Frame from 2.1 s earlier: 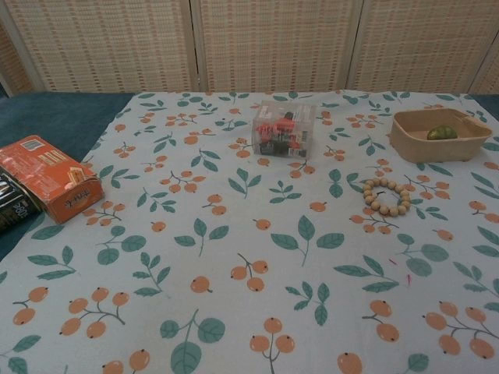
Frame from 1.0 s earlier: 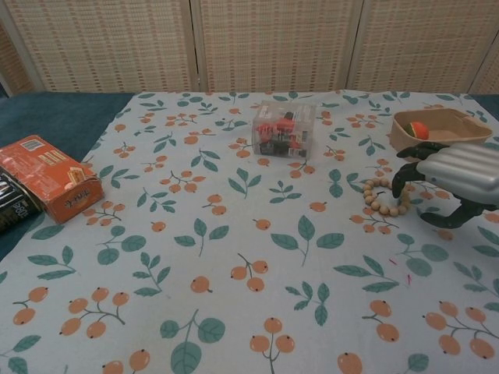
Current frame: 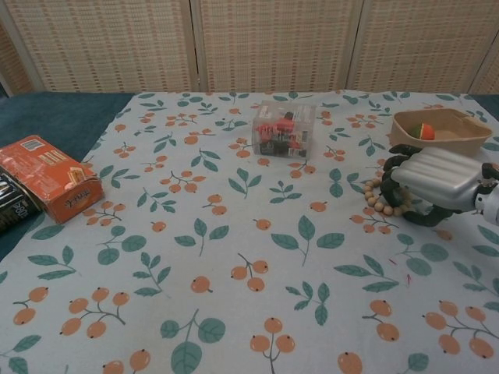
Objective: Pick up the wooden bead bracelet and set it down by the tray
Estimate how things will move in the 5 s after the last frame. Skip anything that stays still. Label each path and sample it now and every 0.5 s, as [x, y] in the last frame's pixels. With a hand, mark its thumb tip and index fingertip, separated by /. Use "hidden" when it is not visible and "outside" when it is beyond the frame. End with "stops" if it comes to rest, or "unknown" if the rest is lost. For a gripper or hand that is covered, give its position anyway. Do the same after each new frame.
wooden bead bracelet: [388, 197] [375, 199] [359, 205] [320, 153] [329, 157] [337, 168] [339, 180] [344, 184] [344, 192] [341, 199] [339, 206]
five-fingered robot hand: [404, 215]/[395, 206] [384, 204]/[376, 196] [355, 189]/[349, 181] [327, 122]/[319, 134] [350, 126]/[317, 139] [362, 130]/[321, 148] [361, 139]/[334, 161] [363, 144]/[341, 166] [361, 158]/[344, 175] [356, 174]/[344, 184] [351, 185]/[335, 203]

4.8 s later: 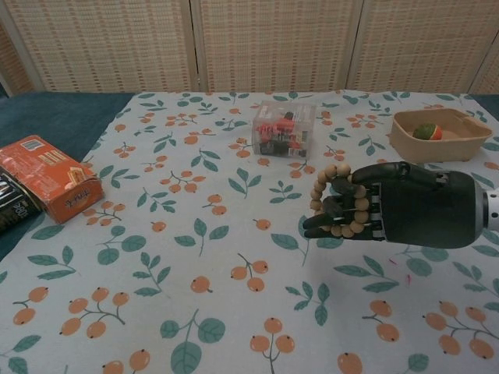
wooden bead bracelet: [339, 201] [338, 214] [330, 217] [329, 219] [328, 223] [327, 217] [327, 199] [346, 155] [355, 171] [369, 185] [369, 185]
five-fingered robot hand: [352, 178]/[341, 188] [349, 195]/[327, 226] [347, 176]/[325, 216] [339, 183]/[356, 222] [335, 195]/[366, 228] [334, 195]/[332, 223] [340, 200]/[286, 199] [360, 185]/[328, 196] [360, 192]/[358, 210] [397, 224]/[363, 180] outside

